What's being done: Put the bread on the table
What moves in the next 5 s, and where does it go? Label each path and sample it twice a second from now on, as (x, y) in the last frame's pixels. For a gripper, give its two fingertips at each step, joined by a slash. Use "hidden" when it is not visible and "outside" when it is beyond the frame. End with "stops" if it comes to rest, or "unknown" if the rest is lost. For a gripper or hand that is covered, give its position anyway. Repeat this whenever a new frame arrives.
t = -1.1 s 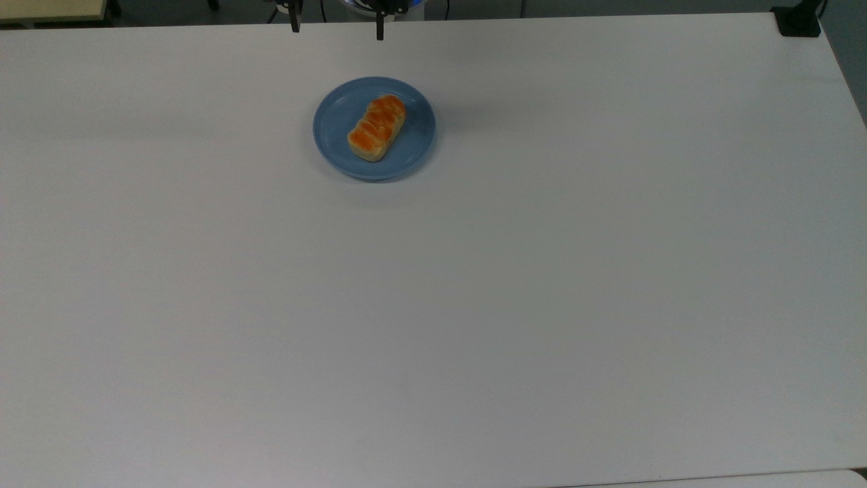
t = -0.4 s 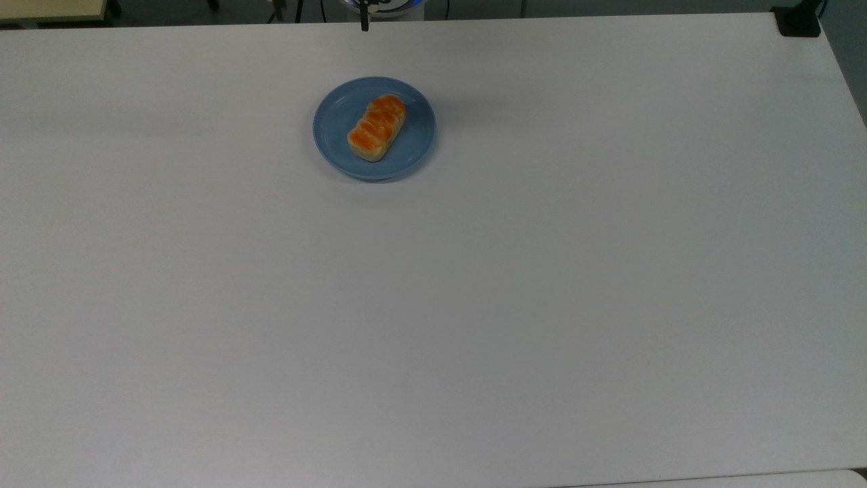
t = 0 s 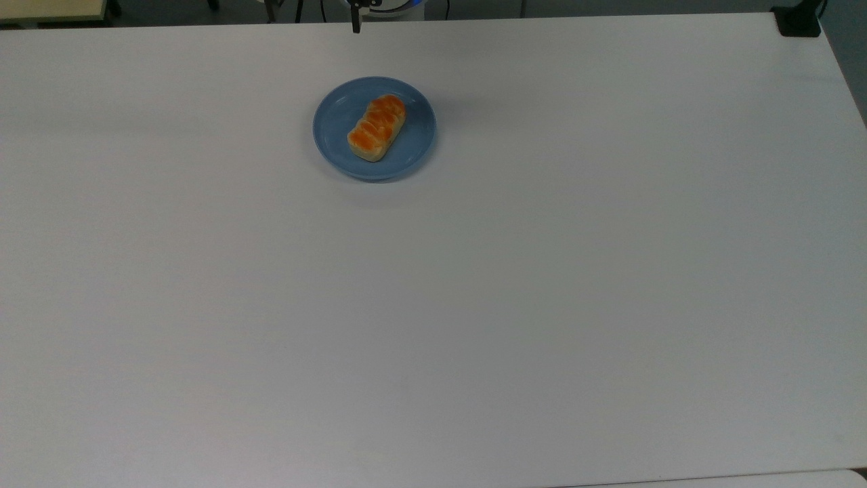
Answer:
golden bread roll: (378, 127) (378, 127) (378, 127) (378, 127) (378, 128) (377, 130) (382, 122) (452, 110) (509, 114) (513, 129) (513, 129)
gripper: (280, 11)/(353, 21) (303, 47)/(369, 56) (355, 113)/(409, 127) (358, 118)/(408, 132) (358, 121)/(404, 134) (365, 131)/(401, 141) (369, 126)/(399, 134) (439, 115)/(472, 117) (496, 120)/(528, 122) (492, 136)/(545, 140) (445, 115)/(508, 121)

